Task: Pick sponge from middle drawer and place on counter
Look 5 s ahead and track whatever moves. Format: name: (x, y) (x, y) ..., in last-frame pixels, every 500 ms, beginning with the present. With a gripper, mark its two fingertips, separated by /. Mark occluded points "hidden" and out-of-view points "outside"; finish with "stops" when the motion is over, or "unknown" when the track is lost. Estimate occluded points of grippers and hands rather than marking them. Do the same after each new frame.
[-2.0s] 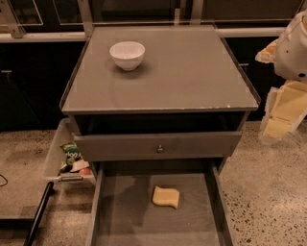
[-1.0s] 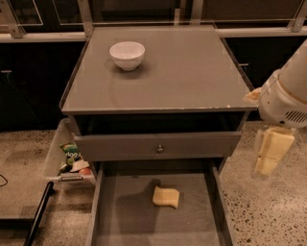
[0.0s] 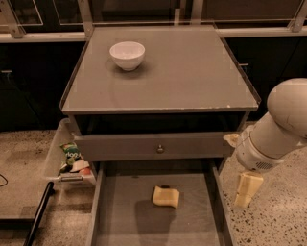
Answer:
robot gripper: (238, 208)/(224, 137) (227, 211)/(219, 146) (215, 215)/(213, 157) (211, 219)/(209, 165) (201, 220)/(202, 169) (190, 219)/(194, 173) (180, 221)/(186, 177) (174, 222)/(179, 179) (167, 223)/(173, 182) (166, 216)/(170, 186) (165, 209)/(168, 190)

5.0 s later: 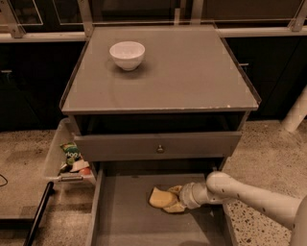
yellow sponge: (163, 199) (163, 199) (169, 197) (177, 193) (185, 185) (193, 177) (195, 175) (200, 162) (208, 133) (214, 114) (205, 106)
robot gripper: (165, 209)/(168, 190) (165, 209)/(168, 191) (171, 206)/(174, 189) (180, 202)/(182, 185) (188, 195)/(189, 176) (196, 187)/(197, 168) (198, 185)/(199, 165) (204, 173)/(203, 150) (214, 146)/(211, 119) (220, 128)/(217, 99) (211, 118)/(208, 90)

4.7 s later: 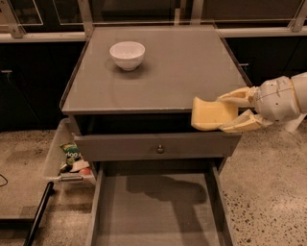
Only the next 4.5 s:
yellow sponge: (214, 114) (201, 101) (187, 88) (183, 78) (185, 77) (185, 80) (181, 80) stops
robot gripper: (220, 128)/(217, 99) (207, 113)/(203, 86) (193, 98)/(189, 73) (187, 88)/(186, 64) (187, 86)/(189, 66) (186, 88)/(191, 70) (181, 87)/(187, 71) (182, 87)/(188, 71) (181, 90)/(187, 71) (181, 93)/(186, 72)

